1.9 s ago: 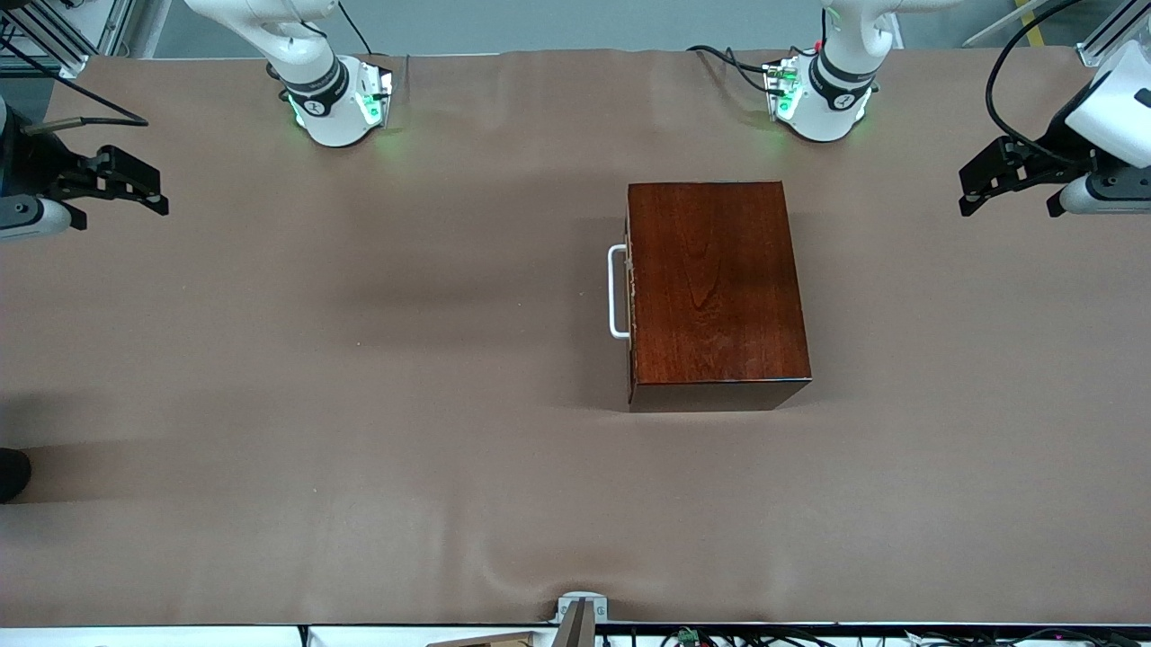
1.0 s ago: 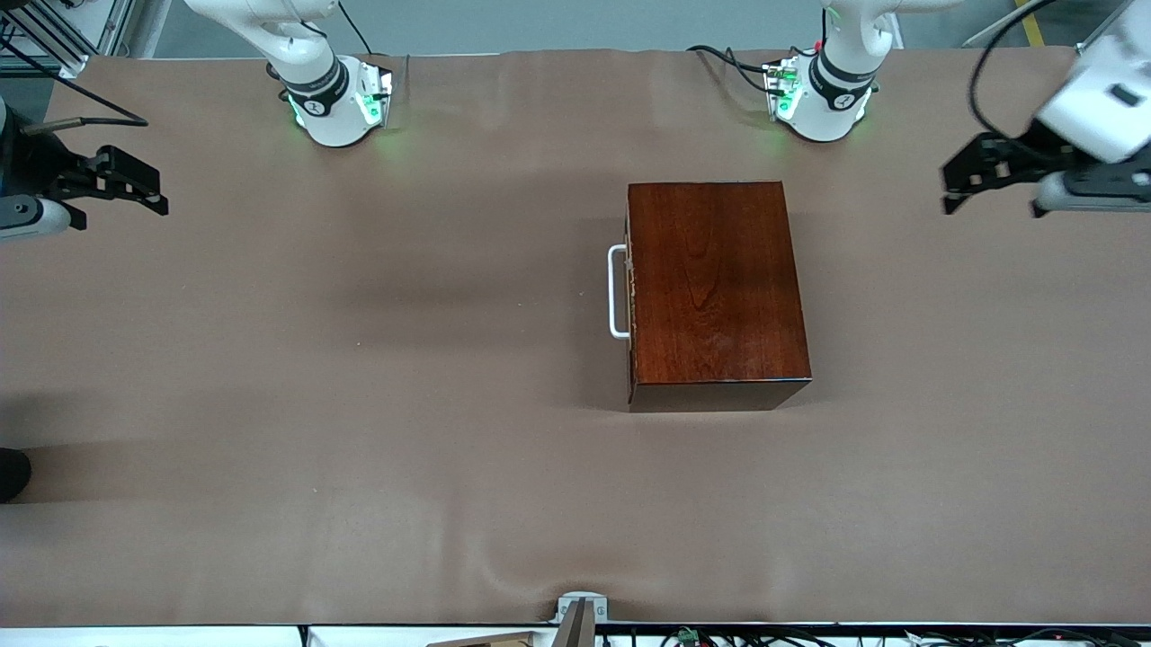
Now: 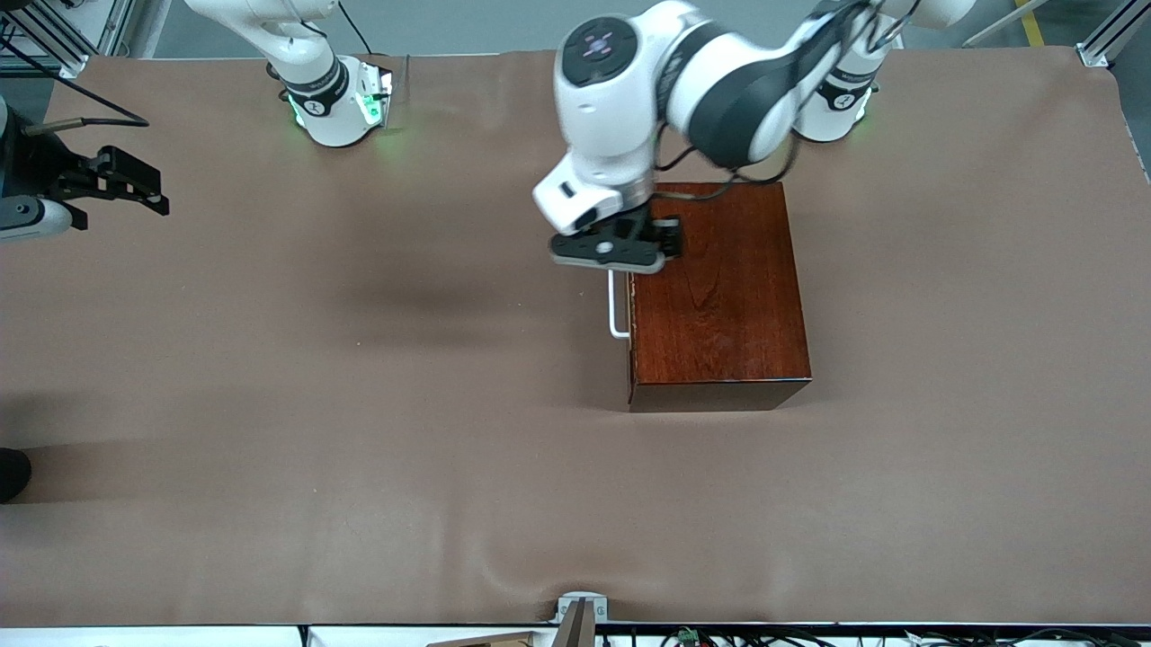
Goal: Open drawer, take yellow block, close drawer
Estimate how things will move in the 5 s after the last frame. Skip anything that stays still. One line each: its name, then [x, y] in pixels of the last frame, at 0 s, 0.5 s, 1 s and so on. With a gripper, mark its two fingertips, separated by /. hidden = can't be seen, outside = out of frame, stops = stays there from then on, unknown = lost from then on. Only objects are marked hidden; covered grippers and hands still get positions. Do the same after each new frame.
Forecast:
wooden drawer with white handle: [694, 295] [694, 295] [694, 295] [694, 295] [694, 295] [688, 295] [669, 295] [650, 295] [638, 295] [630, 295] [627, 295]
robot's left gripper: [594, 258]/[655, 265] [536, 271]/[589, 271] [548, 280]/[597, 276] [558, 286]/[606, 279] [569, 286]/[615, 277] [566, 294]/[611, 281] [546, 298]/[593, 283] [516, 294]/[564, 282] [510, 294]/[559, 282] [501, 293]/[550, 282] [497, 293]/[546, 282]

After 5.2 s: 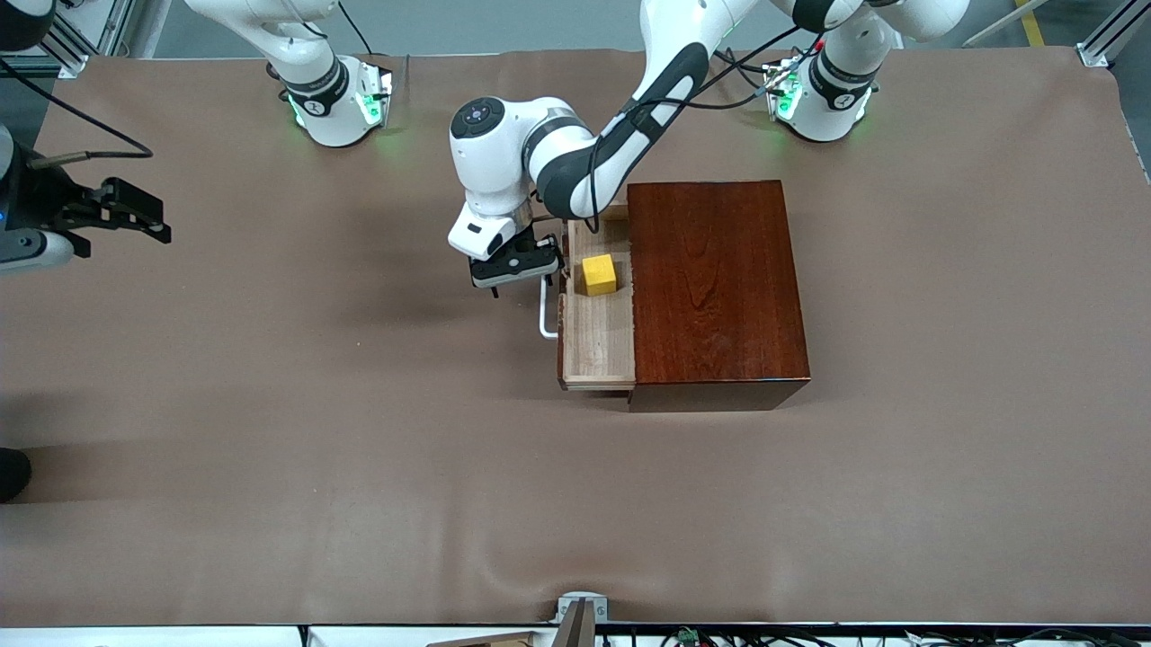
robot's left gripper: [496, 293]/[545, 282] [496, 293]/[545, 282] [496, 293]/[545, 282] [497, 293]/[546, 282] [497, 293]/[546, 282] [507, 283]/[555, 290] [494, 274]/[548, 280] [591, 268]/[661, 264] [750, 252]/[830, 242] [889, 237]/[975, 225] [961, 228]/[1049, 222]
robot's right gripper: [93, 250]/[167, 236] [104, 266]/[175, 253] [95, 270]/[167, 259] [99, 272]/[171, 260] [104, 269]/[175, 261] [104, 269]/[176, 261] [120, 265]/[190, 263] [209, 246]/[277, 257] [293, 233]/[355, 256] [364, 227]/[415, 263] [454, 225]/[488, 273]

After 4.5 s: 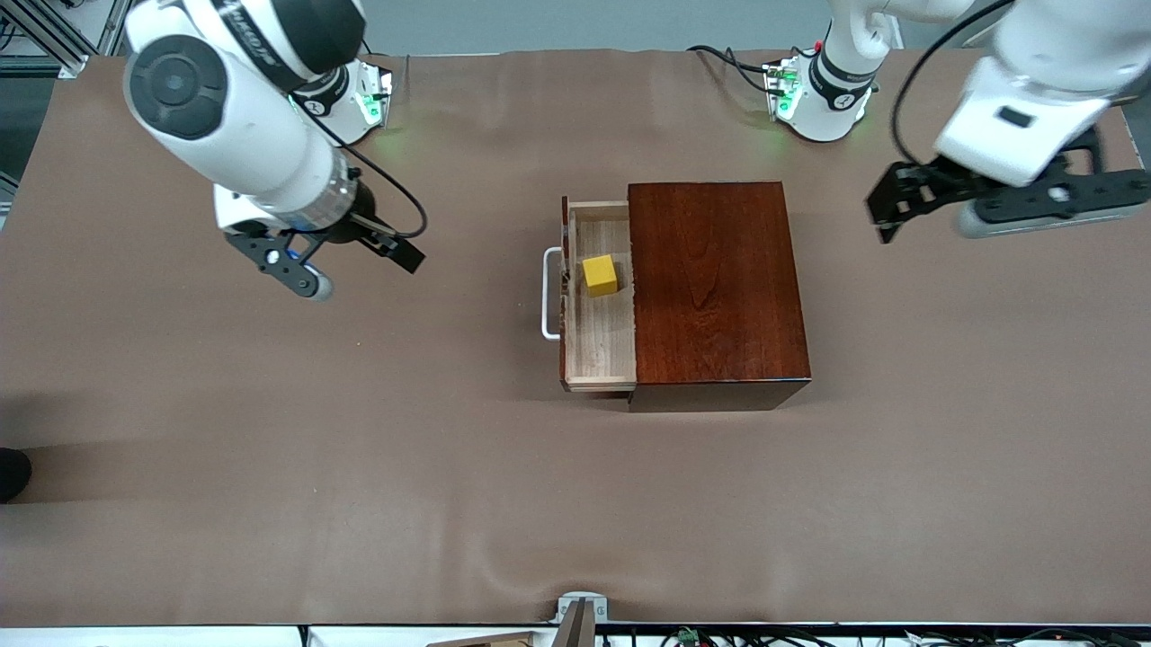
yellow block: [599, 273] [599, 273] [599, 273] [599, 273] [599, 273] [599, 273] [599, 273] [599, 273] [594, 278] [581, 288] [569, 298]
robot's left gripper: [884, 238]/[970, 226] [959, 228]/[1048, 222] [971, 228]/[1054, 227] [967, 211]/[1048, 210] [979, 211]/[1060, 209] [980, 211]/[1061, 209] [981, 211]/[1062, 209] [981, 210]/[1062, 208] [983, 209]/[1065, 206] [983, 208]/[1064, 206] [885, 214]/[964, 218]
robot's right gripper: [362, 227]/[413, 262] [450, 225]/[485, 273] [521, 229]/[542, 281] [558, 240]/[573, 292] [577, 239]/[591, 289] [584, 242]/[598, 291] [580, 249]/[595, 296] [582, 259]/[591, 288] [582, 266]/[590, 294] [583, 277]/[589, 307] [562, 293]/[567, 324]

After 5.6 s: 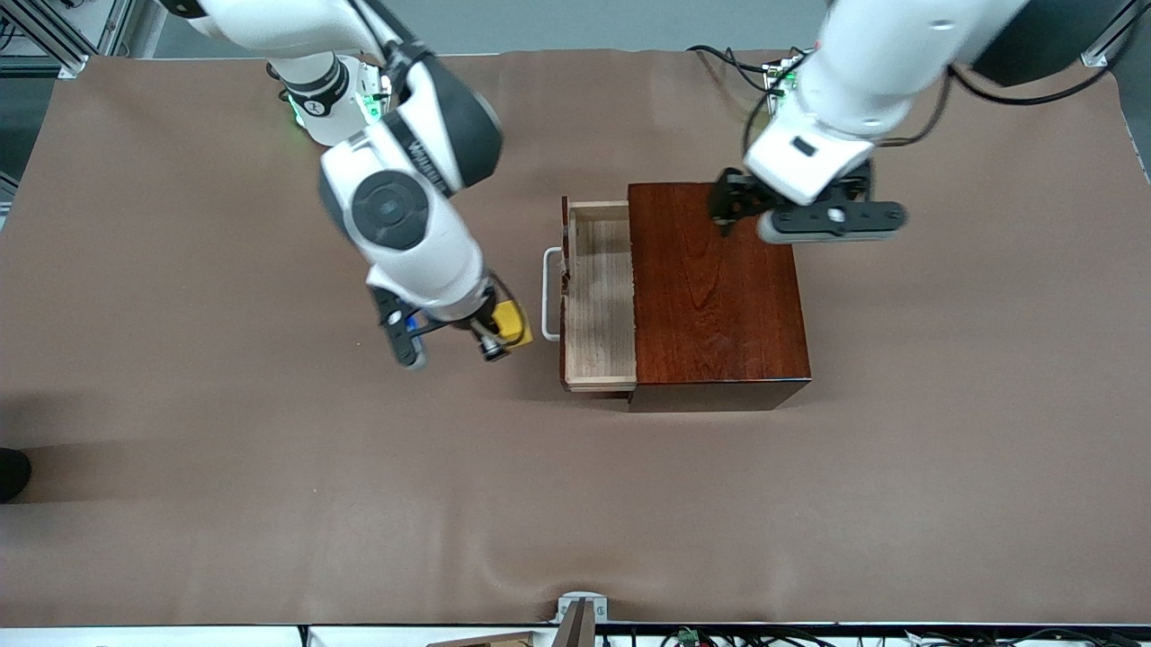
wooden drawer with white handle: [626, 295] [626, 295] [626, 295] [626, 295] [626, 295] [627, 295] [633, 295] [652, 295] [677, 295] [694, 295] [694, 295]
yellow block: [509, 323] [427, 335] [349, 346] [275, 353] [230, 357] [245, 358] [259, 353] stops
robot's left gripper: [727, 231]/[799, 229] [597, 237]/[659, 221] [512, 274]/[562, 249] [486, 275]/[529, 249] [482, 290]/[519, 260] [494, 302]/[526, 268] [511, 305]/[540, 269] [532, 311]/[558, 271] [564, 318]/[586, 275] [582, 327]/[602, 282] [582, 330]/[602, 284]
robot's right gripper: [488, 313]/[503, 344] [405, 333]/[428, 359] [310, 354]/[339, 373] [249, 359]/[280, 369] [207, 369]/[239, 370] [222, 373]/[252, 370] [243, 365]/[271, 362] [241, 363]/[270, 361] [229, 362]/[277, 356] [209, 364]/[260, 358] [185, 361]/[243, 353]

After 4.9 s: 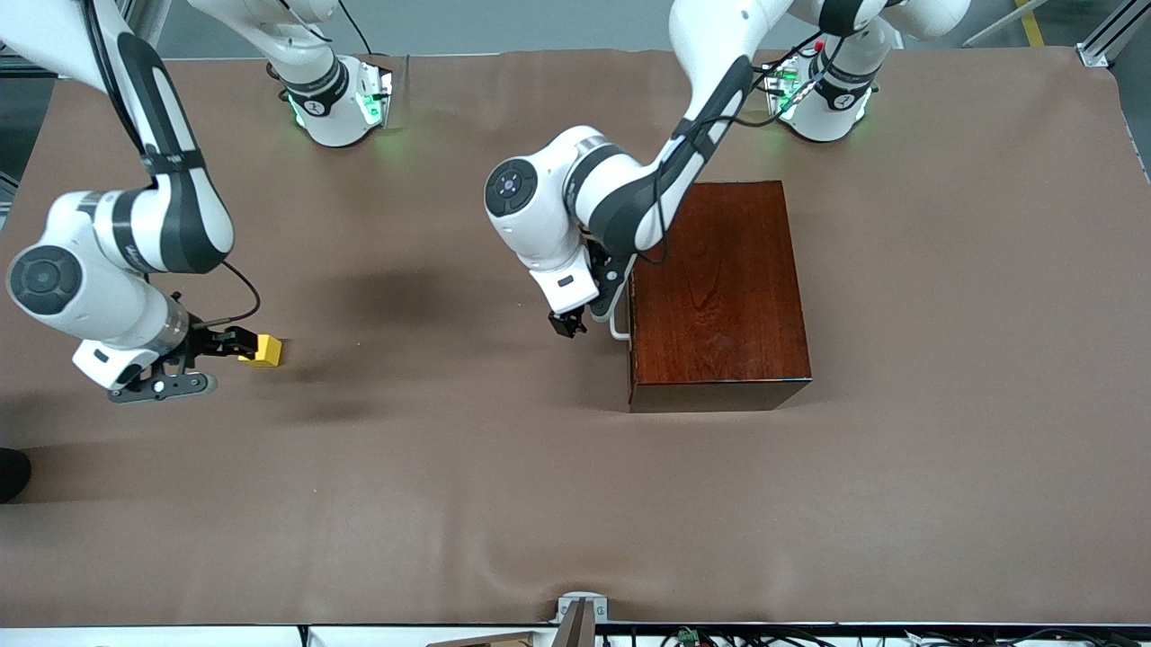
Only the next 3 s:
robot's left gripper: [581, 328]/[601, 283] [592, 329]/[621, 282] [687, 342]/[725, 292] [795, 326]/[850, 284] [936, 273]/[1011, 248] [972, 253]/[1055, 244] [937, 233]/[1014, 230]
robot's right gripper: [192, 362]/[248, 354] [162, 356]/[223, 349] [126, 324]/[193, 317] [96, 297]/[168, 289] [76, 243]/[152, 234] [85, 223]/[159, 211] [95, 223]/[168, 212]

